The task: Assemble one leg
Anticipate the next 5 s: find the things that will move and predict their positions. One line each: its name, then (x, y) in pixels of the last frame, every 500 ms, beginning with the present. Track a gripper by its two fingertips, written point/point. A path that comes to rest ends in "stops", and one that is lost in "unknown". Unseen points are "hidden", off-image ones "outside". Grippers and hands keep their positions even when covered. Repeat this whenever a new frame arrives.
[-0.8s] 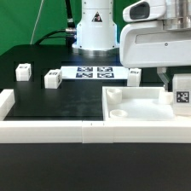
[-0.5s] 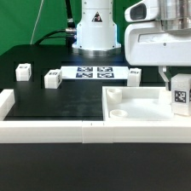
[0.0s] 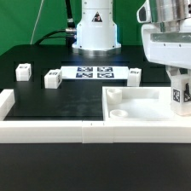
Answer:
gripper: (181, 90)/outside (178, 89)/outside (172, 90)/outside (164, 94)/outside (166, 94)/outside (172, 92)/(189, 91) (176, 92)/outside (183, 91)/outside (176, 90)/outside (168, 90)/outside (169, 93)/outside

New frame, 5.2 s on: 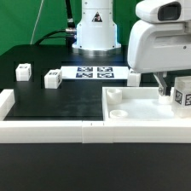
white table leg with marker tags: (184, 98) (184, 98) (184, 98) (184, 98) (184, 98) (184, 98) (184, 98) (184, 98) (184, 98) (181, 98) (178, 98)
white square tabletop: (146, 107) (146, 107) (146, 107) (146, 107) (146, 107) (146, 107) (146, 107) (146, 107) (146, 107) (144, 106) (143, 105)
gripper: (170, 94)/outside (180, 94)/outside (179, 92)/outside (179, 91)/outside (181, 91)/outside (170, 90)/outside (171, 94)/outside (173, 96)/outside (179, 95)/outside (179, 93)/outside (169, 91)/(187, 95)

